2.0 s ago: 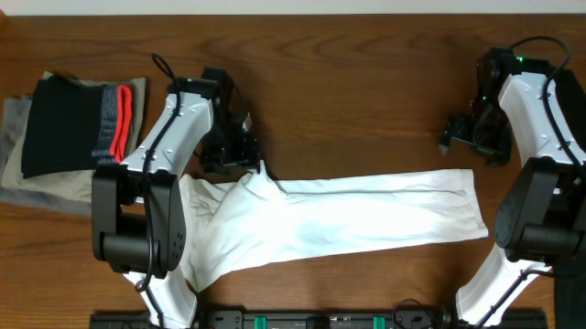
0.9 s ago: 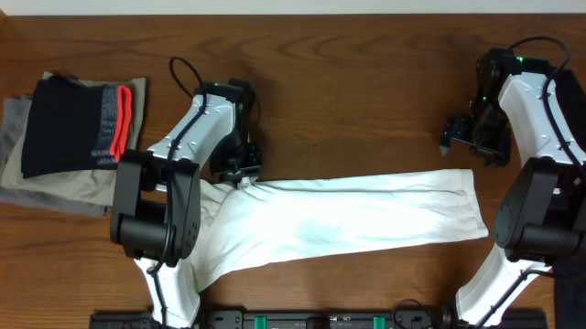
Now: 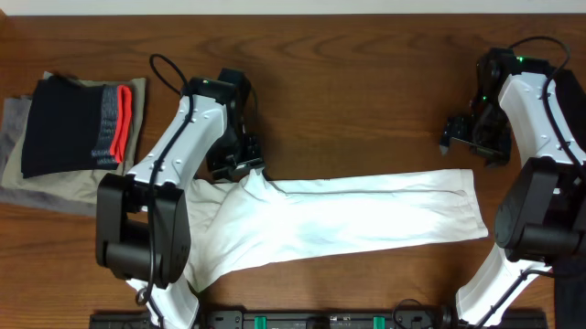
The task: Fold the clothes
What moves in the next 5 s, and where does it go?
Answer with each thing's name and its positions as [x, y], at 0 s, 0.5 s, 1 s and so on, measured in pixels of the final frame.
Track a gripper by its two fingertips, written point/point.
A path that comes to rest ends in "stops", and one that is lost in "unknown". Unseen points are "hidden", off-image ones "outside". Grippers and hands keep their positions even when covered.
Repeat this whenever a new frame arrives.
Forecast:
white shirt: [318, 218] [318, 218] [318, 218] [315, 218] [313, 218] [313, 218] [313, 218] [313, 218] [313, 218] [318, 212] [332, 191]
robot's left gripper: [235, 179]/[260, 173] [249, 176]/[270, 171] [254, 180]/[259, 179] [243, 194]/[244, 194] [229, 214]/[234, 213] [235, 241]/[241, 241] [238, 245]/[252, 246] [228, 233]/[255, 232] [217, 239]/[242, 235] [216, 235]/[242, 229] [227, 205]/[253, 197]
robot's right gripper: [445, 153]/[483, 165] [445, 153]/[483, 165] [445, 153]/[483, 166] [445, 154]/[483, 166] [445, 153]/[483, 165] [445, 153]/[483, 165] [442, 153]/[475, 164] [412, 169]/[412, 169] [390, 203]/[390, 203] [401, 201]/[401, 201] [424, 186]/[424, 186]

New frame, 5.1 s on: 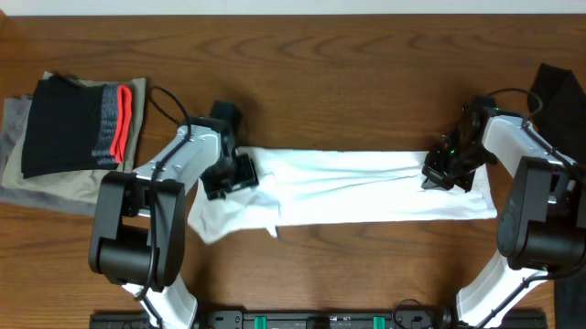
robot's left gripper: [227, 192]/[253, 184] [215, 168]/[244, 161] [198, 156]/[230, 149] [169, 164]/[203, 147] [191, 177]/[222, 165] [250, 182]/[283, 184] [262, 187]/[293, 195] [272, 194]/[301, 204] [279, 196]/[308, 208] [275, 203]/[298, 212] [281, 204]/[287, 207]
robot's right gripper: [426, 186]/[426, 186] [431, 185]/[431, 185] [445, 169]/[449, 171] [341, 161]/[359, 162] [339, 152]/[362, 154] [439, 132]/[463, 145] [444, 134]/[468, 146] [444, 135]/[468, 147] [444, 138]/[468, 150] stops

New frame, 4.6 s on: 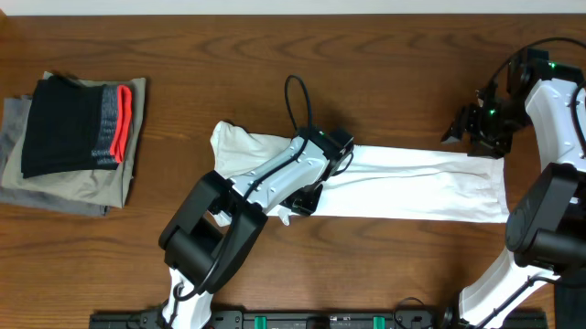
robot's left gripper: [277, 203]/[296, 212] [280, 202]/[286, 204] [269, 179]/[275, 179] [268, 181]/[298, 184] [282, 193]/[310, 201] [281, 194]/[300, 200] [285, 191]/[286, 191] [272, 163]/[273, 163] [278, 148]/[280, 148] [257, 158]/[276, 157] [228, 150]/[252, 146]

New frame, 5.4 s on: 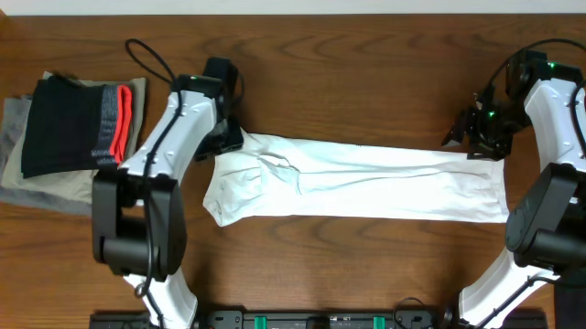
robot's left gripper: [209, 153]/[229, 148] [262, 164]/[263, 164] [280, 179]/[281, 179] [256, 175]/[257, 175] [249, 173]/[249, 172] [238, 174]/[239, 174] [216, 149]/[238, 144] [206, 147]/[245, 139] stops
robot's right gripper: [444, 144]/[466, 156] [442, 146]/[442, 146] [437, 157]/[437, 157] [432, 169]/[432, 169] [452, 171]/[452, 171] [478, 176]/[478, 176] [495, 168]/[495, 168] [497, 159]/[516, 172] [486, 179]/[504, 199] [476, 182]/[498, 204] [461, 186]/[481, 204]

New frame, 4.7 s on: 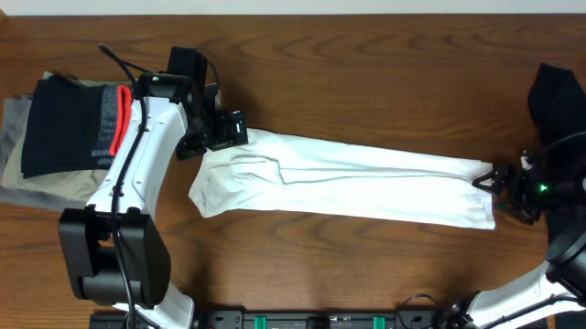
white shirt: [335, 180] [336, 180] [353, 179] [372, 178] [359, 178] [351, 177] stops
robot's right gripper: [474, 184]/[496, 205] [466, 196]/[475, 204] [491, 201]/[491, 201] [505, 176]/[505, 176] [463, 180]/[463, 180] [433, 178]/[438, 179] [422, 173]/[433, 176] [454, 149]/[455, 149] [427, 164]/[427, 164] [418, 162]/[418, 162] [412, 169]/[412, 169]

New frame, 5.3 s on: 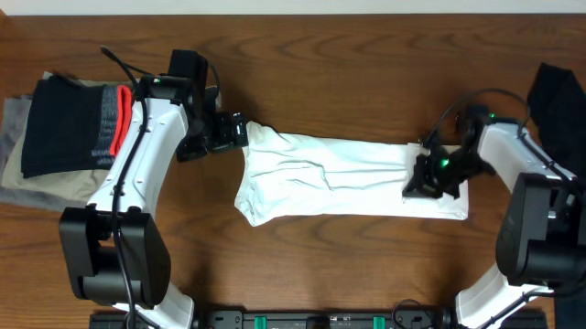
robot's right gripper: [404, 195]/[404, 195] [404, 201]/[404, 201] [451, 167]/[451, 167] [443, 163]/[443, 163] [435, 165]/[435, 165] [455, 153]/[456, 155] [435, 187]/[437, 189] [430, 197]/[431, 199] [462, 162]/[492, 181] [463, 175]/[494, 197] [459, 186]/[468, 193]

